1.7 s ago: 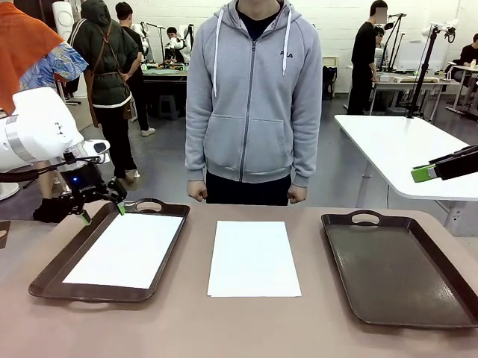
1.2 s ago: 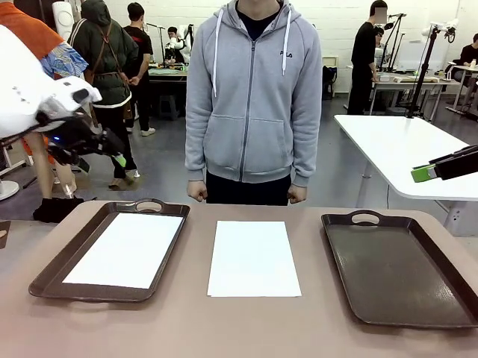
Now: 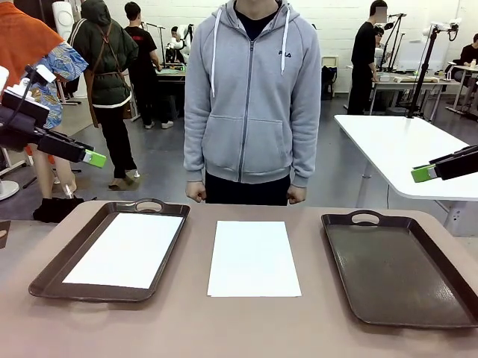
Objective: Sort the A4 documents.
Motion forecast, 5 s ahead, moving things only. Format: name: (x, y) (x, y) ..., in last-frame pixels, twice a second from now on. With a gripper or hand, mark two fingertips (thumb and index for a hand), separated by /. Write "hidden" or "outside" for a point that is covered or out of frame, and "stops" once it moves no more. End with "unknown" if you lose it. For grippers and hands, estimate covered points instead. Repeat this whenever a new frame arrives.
white A4 sheet: (253, 257) (253, 257) (253, 257) (253, 257) (253, 257) (251, 251) (246, 241) (242, 231) (246, 214) (255, 190) (261, 168)
hand on the left: (204, 198)/(199, 201) (203, 199)/(199, 202) (203, 200)/(199, 202) (203, 200)/(199, 202) (209, 185)/(204, 189) (214, 179)/(209, 184) (217, 184)/(212, 187) (220, 188)/(215, 190) (224, 181)/(220, 184) (229, 166)/(225, 170) (231, 150)/(226, 154)
hand on the right: (288, 198)/(291, 202) (288, 199)/(291, 203) (288, 200)/(292, 204) (289, 200)/(293, 204) (291, 192)/(296, 196) (290, 192)/(296, 197) (289, 198)/(292, 207) (287, 204)/(288, 216) (284, 195)/(288, 205) (281, 177)/(290, 181) (287, 163)/(296, 166)
robot's left gripper: (103, 161)/(92, 152) (93, 154)/(73, 152) (94, 157)/(78, 154) stops

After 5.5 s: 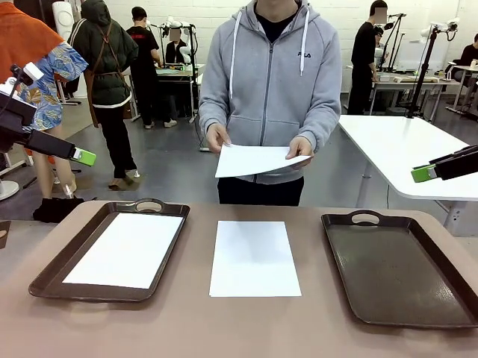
white A4 sheet: (258, 160) (245, 148) (241, 144) (242, 144) (244, 142) (245, 142) (247, 140) (245, 143) (249, 143) (247, 141) (247, 148)
hand on the left: (229, 145)/(224, 150) (220, 140)/(215, 147) (214, 142)/(216, 148) (215, 141)/(218, 147) (216, 140)/(220, 146) (216, 139)/(221, 146) (215, 134)/(223, 145) (213, 135)/(221, 148) (217, 136)/(225, 148) (219, 135)/(224, 145) (214, 142)/(219, 151)
hand on the right: (287, 157)/(294, 163) (281, 145)/(276, 152) (276, 144)/(267, 151) (275, 143)/(265, 150) (277, 142)/(266, 148) (280, 140)/(269, 148) (288, 138)/(285, 146) (361, 174)/(371, 177) (379, 203)/(406, 218) stops

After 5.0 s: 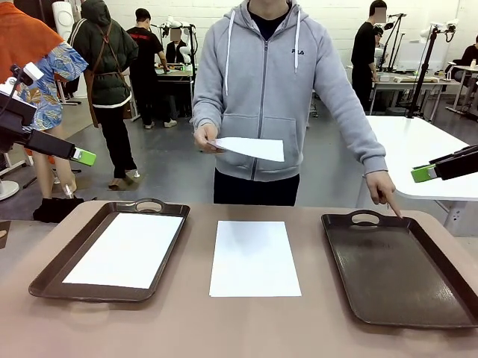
white A4 sheet: (247, 148) (241, 154) (240, 156) (240, 158) (239, 159) (241, 158) (239, 157) (238, 157) stops
hand on the left: (214, 142)/(219, 151) (210, 148)/(210, 154) (209, 150)/(206, 154) (209, 152)/(204, 155) (208, 154)/(203, 156) (209, 153)/(205, 156) (207, 152)/(203, 155) stops
robot's right gripper: (432, 167)/(415, 176) (432, 167)/(415, 176) (429, 168)/(411, 175) (386, 167)/(370, 159) (344, 172)/(325, 157) (307, 171)/(291, 153) (286, 173)/(274, 150) (277, 170)/(270, 144) (271, 171)/(266, 143) (267, 167)/(264, 137) (260, 168)/(257, 145)

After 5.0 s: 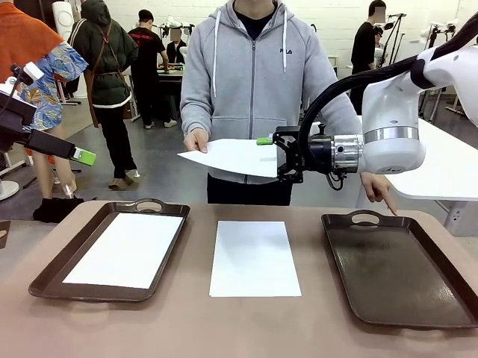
white A4 sheet: (235, 157) (235, 157) (235, 154) (234, 157) (234, 166) (245, 167) (250, 166) (286, 173) (328, 189) (360, 225) (371, 238)
hand on the left: (205, 151)/(200, 155) (205, 151)/(201, 155) (205, 151)/(201, 154) (205, 149)/(200, 154) (202, 157)/(199, 164) (213, 190)/(208, 194) (203, 200)/(198, 202) stops
robot's right gripper: (260, 168)/(257, 145) (256, 156)/(255, 148) (257, 152)/(257, 152) (256, 153)/(256, 153) (256, 153)/(256, 153) (256, 153)/(256, 153) (256, 152)/(256, 152) (283, 152)/(283, 151) (339, 164)/(339, 163) (369, 207)/(369, 207) (377, 223)/(377, 223)

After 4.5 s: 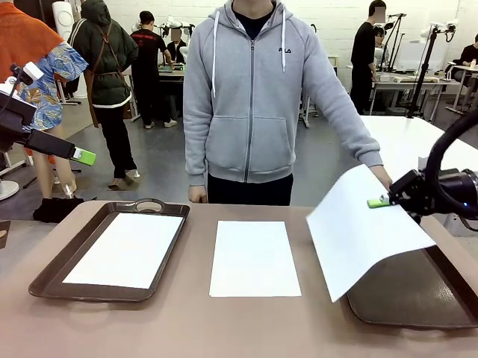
white A4 sheet: (360, 225) (371, 238) (373, 235) (374, 233) (377, 245) (380, 256) (383, 261) (387, 261) (390, 264) (392, 266) (393, 268)
robot's right gripper: (369, 207)/(369, 207) (377, 223)/(377, 223) (378, 215)/(378, 215) (377, 217)/(377, 217) (383, 221)/(383, 221) (391, 232)/(391, 232) (401, 243)/(401, 243) (403, 246)/(403, 246) (408, 251)/(405, 249) (417, 255)/(403, 245) (435, 254)/(409, 239)

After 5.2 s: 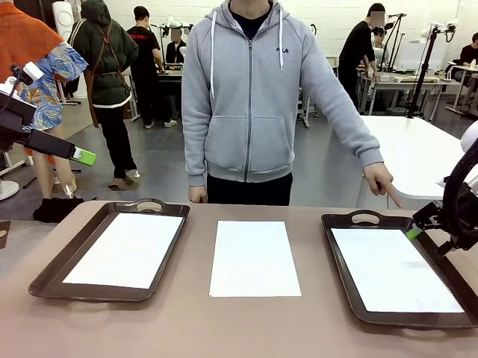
hand on the right: (376, 194)/(401, 207) (334, 194)/(348, 203) (292, 193)/(295, 198) (290, 194)/(293, 199) (290, 195)/(292, 200) (291, 196)/(294, 201) (293, 196)/(298, 201) stops
robot's right gripper: (436, 253)/(410, 238) (440, 252)/(412, 236) (440, 252)/(412, 236) (440, 252)/(412, 236) (440, 252)/(412, 236) (445, 236)/(417, 225) (437, 179)/(412, 180) (423, 122)/(411, 129) (411, 137)/(409, 143) (424, 138)/(421, 144) (426, 141)/(423, 147)

